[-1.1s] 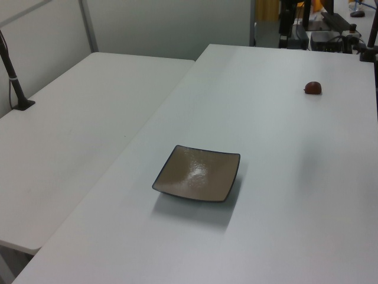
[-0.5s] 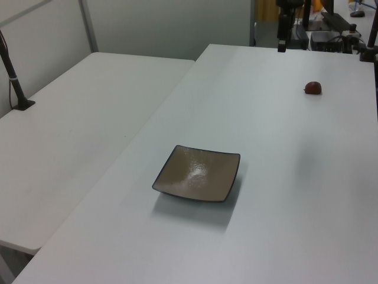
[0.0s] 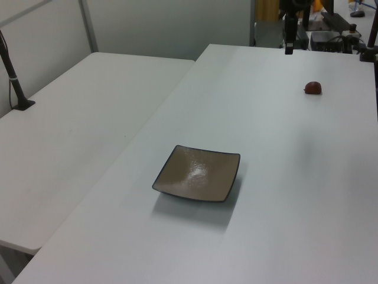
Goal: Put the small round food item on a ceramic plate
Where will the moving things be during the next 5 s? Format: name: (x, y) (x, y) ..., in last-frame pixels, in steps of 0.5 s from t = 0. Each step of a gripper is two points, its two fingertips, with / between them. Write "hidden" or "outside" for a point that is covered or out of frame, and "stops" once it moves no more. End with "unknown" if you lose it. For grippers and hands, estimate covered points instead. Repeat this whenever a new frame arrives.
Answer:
small round dark red food item: (313, 88) (313, 88) (313, 88) (313, 88) (313, 88) (313, 88) (313, 89) (312, 85) (308, 66) (302, 42) (288, 43)
gripper: (289, 46)/(290, 56) (293, 39)/(291, 49) (298, 50)/(295, 60) (309, 70)/(309, 82) (311, 77)/(311, 90) (313, 83)/(313, 96) (314, 90)/(314, 96) (313, 90)/(313, 92) (308, 68)/(309, 69) (303, 43)/(304, 45) (287, 46)/(288, 48)

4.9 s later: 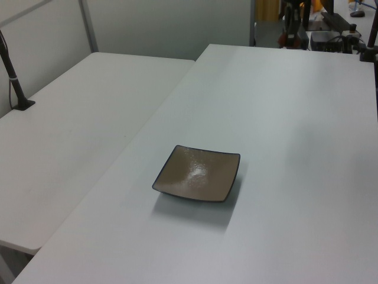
small round dark red food item: (289, 41) (276, 57) (252, 85) (226, 119) (207, 150) (198, 167) (194, 176) stops
gripper: (289, 45)/(290, 47) (277, 62)/(277, 64) (253, 88)/(253, 91) (226, 127)/(225, 130) (207, 155)/(205, 159) (199, 171)/(197, 176) (196, 175)/(192, 183) (197, 163)/(188, 179) (201, 118)/(191, 131) (264, 46)/(251, 55) (284, 43)/(276, 53)

